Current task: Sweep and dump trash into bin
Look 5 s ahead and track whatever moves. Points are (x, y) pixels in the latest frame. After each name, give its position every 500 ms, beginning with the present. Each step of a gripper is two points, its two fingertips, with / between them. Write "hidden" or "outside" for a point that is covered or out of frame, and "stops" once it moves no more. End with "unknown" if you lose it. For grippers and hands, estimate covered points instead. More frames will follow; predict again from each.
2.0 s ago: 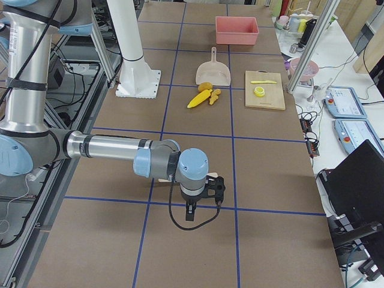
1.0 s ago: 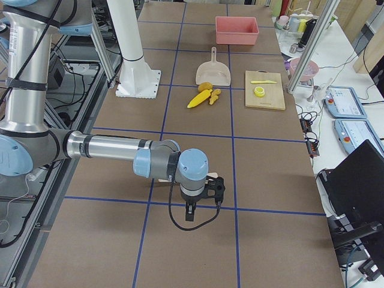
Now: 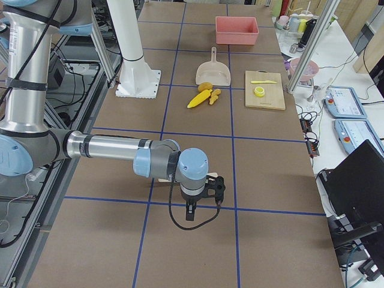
robot's left gripper: outside/(214, 2) (232, 4)/(227, 9) (241, 23)/(232, 29) (237, 30)/(227, 35) (230, 34)/(218, 37) (223, 39)/(210, 41) (220, 45)/(208, 47) (217, 56)/(205, 57) (217, 60)/(205, 61) (218, 61)/(206, 62) (218, 63)/(207, 64)
robot's right gripper: (193, 193)/(191, 215) (192, 193)/(190, 216) (193, 193)/(191, 216) (199, 193)/(200, 216) (200, 194)/(200, 216) (198, 192)/(199, 215) (202, 178)/(201, 200) (196, 159)/(196, 179) (184, 163)/(183, 181) (178, 172)/(177, 190) (173, 174)/(172, 192)

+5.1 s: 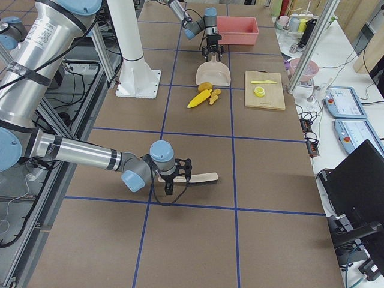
beige hand brush with black bristles: (191, 178) (192, 177) (192, 175) (196, 156) (200, 134) (201, 115) (197, 104) (195, 100) (193, 96) (195, 91) (196, 86)
yellow toy corn cob: (199, 98) (199, 98) (199, 98) (199, 98) (199, 98) (199, 98) (200, 97) (203, 94) (205, 92) (206, 88) (208, 84)
brown toy potato: (205, 87) (205, 87) (205, 87) (205, 87) (205, 87) (205, 87) (205, 87) (205, 87) (205, 86) (204, 83) (204, 79)
tan toy ginger root: (214, 97) (214, 97) (214, 97) (214, 97) (214, 97) (214, 97) (215, 96) (217, 96) (219, 95) (221, 95) (223, 94)
robot's right gripper: (173, 174)/(172, 192) (169, 176)/(169, 189) (168, 177)/(168, 182) (175, 148)/(176, 153) (179, 126)/(179, 131) (180, 108)/(180, 112) (174, 103)/(174, 106) (170, 98)/(169, 101) (173, 92)/(172, 95) (175, 87)/(175, 90) (178, 81)/(177, 84)

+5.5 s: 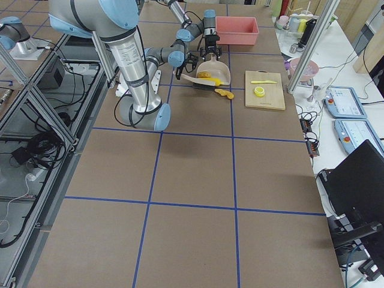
beige hand brush with black bristles: (198, 81) (205, 81) (211, 82) (217, 91) (220, 97) (214, 90) (213, 86) (212, 81) (211, 78) (215, 102) (211, 130)
tan toy ginger root: (224, 94) (224, 94) (224, 94) (224, 93) (223, 92) hidden hidden hidden (220, 74) stops
robot's right gripper: (179, 76)/(178, 79) (185, 74)/(184, 76) (189, 78)/(189, 81) (197, 93)/(198, 96) (201, 99)/(201, 102) (195, 92)/(196, 95) (193, 84)/(193, 87) (190, 77)/(190, 80) (194, 78)/(194, 81) (197, 96)/(197, 100) (189, 133)/(189, 136)

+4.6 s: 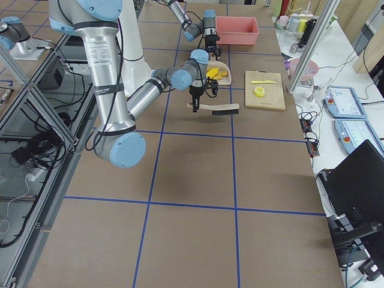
beige hand brush with black bristles: (217, 109) (209, 139) (200, 165) (195, 176) stops
beige dustpan: (214, 71) (214, 71) (215, 71) (215, 71) (220, 68) (229, 61) (239, 53) (250, 45) (254, 37) (249, 29) (244, 21)
yellow toy corn cob: (210, 76) (210, 76) (210, 76) (210, 75) (215, 72) (225, 65) (237, 56) (249, 47) (256, 39) (252, 34) (249, 29)
brown toy potato: hidden (205, 72) (205, 72) (205, 71) (209, 69) (219, 63) (231, 55) (243, 46) (250, 41) hidden hidden
tan toy ginger root: (220, 75) (220, 75) (220, 76) (220, 75) (225, 71) (235, 63) (245, 54) (254, 44) (260, 38) hidden hidden
robot's left gripper: (216, 65)/(205, 66) (214, 67)/(207, 67) (213, 67)/(208, 67) (213, 67)/(209, 67) (214, 64)/(210, 65) (224, 59)/(219, 60) (230, 54)/(227, 55) (239, 45)/(236, 48) (242, 40)/(241, 42) (237, 29)/(236, 29) (229, 24)/(230, 23)
robot's right gripper: (195, 106)/(195, 109) (185, 142)/(185, 146) (175, 167)/(175, 171) (171, 175)/(171, 180) (171, 174)/(171, 182) (176, 167)/(175, 184) (184, 169)/(184, 187) (194, 186)/(196, 207) (195, 191)/(196, 214) (194, 193)/(197, 215) (195, 186)/(199, 207)

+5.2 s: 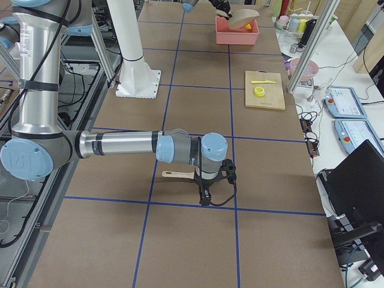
beige dustpan: (242, 18) (241, 18) (241, 18) (241, 17) (241, 17) (241, 17) (239, 22) (237, 29) (222, 48) (211, 63) (210, 65)
robot's left gripper: (228, 23)/(230, 21) (227, 22)/(230, 19) (227, 22)/(231, 19) (227, 21)/(230, 18) (227, 20)/(228, 18) (228, 19)/(227, 20) (230, 19)/(227, 22) (229, 24)/(225, 27) (217, 46)/(212, 47) (209, 60)/(204, 59) (212, 60)/(208, 60)
robot's right gripper: (198, 183)/(201, 203) (201, 179)/(206, 199) (202, 178)/(208, 198) stops

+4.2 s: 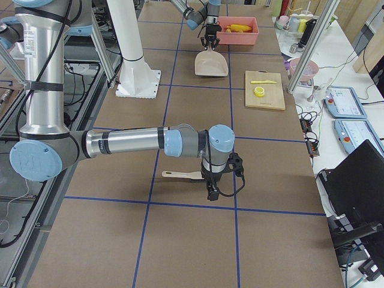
beige dustpan: (211, 62) (210, 64) (210, 66) (209, 68) (208, 69) (206, 69) (205, 70) stops
robot's left gripper: (211, 55)/(207, 55) (210, 60)/(205, 60) (213, 61)/(208, 61) (211, 62)/(206, 62) (209, 62)/(205, 62) (208, 63)/(203, 63) (207, 64)/(203, 64) (206, 65)/(202, 65) (206, 66)/(202, 66) (209, 64)/(197, 63) (210, 53)/(198, 53)

